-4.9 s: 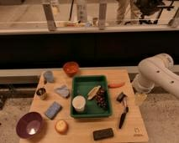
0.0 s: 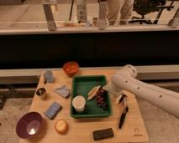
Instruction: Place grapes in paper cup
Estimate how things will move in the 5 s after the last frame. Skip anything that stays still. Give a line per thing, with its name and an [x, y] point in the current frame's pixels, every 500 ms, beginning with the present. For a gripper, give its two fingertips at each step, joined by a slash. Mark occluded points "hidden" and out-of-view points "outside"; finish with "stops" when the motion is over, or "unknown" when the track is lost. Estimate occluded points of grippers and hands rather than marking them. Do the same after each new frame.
robot's right gripper: [116, 101]/[103, 87] [115, 102]/[101, 89] [114, 103]/[100, 91] [110, 102]/[96, 89] [104, 99]/[92, 85] [104, 100]/[94, 84] [105, 99]/[97, 84] [106, 99]/[98, 84] [105, 100]/[99, 86] [103, 96]/[101, 91] [103, 95]/[102, 92]

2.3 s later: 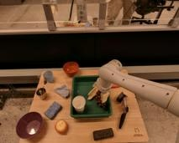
bunch of dark red grapes: [101, 98] [101, 99] [101, 99] [101, 99] [100, 100] [100, 100] [99, 100] [98, 99] [97, 98] [96, 97] [95, 96]
robot's right gripper: [104, 100]/[93, 85] [104, 99]/[95, 84] [106, 99]/[98, 84] [105, 100]/[98, 85] [104, 97]/[100, 89] [103, 95]/[102, 92] [103, 94]/[102, 92] [102, 90]/[102, 89] [101, 86]/[101, 85] [100, 84]/[100, 83] [99, 84]/[98, 83]

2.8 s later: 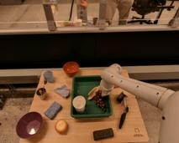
bunch of dark red grapes: [100, 100] [99, 99] [98, 98] [96, 97] [95, 96] [94, 95] [93, 94] [92, 93] [91, 92] [90, 91] [89, 90]
robot's right gripper: [103, 95]/[102, 92] [102, 91]/[102, 90] [102, 88]/[101, 87] [100, 85]/[100, 84] [99, 84]/[99, 83] [99, 83]/[98, 82] [97, 81]/[97, 80] [95, 80]/[95, 79] [94, 80]/[93, 79] [92, 82]/[92, 81] [90, 83]/[89, 82]

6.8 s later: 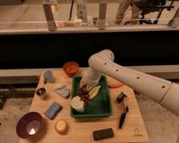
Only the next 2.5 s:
bunch of dark red grapes: [84, 94] [88, 92] [88, 91] [86, 88] [83, 88] [81, 88]
robot's right gripper: [85, 87]/[84, 86] [89, 85]/[88, 84] [89, 84]/[88, 83] [87, 81]/[86, 80] [85, 79]/[83, 79] [81, 80]/[80, 80]

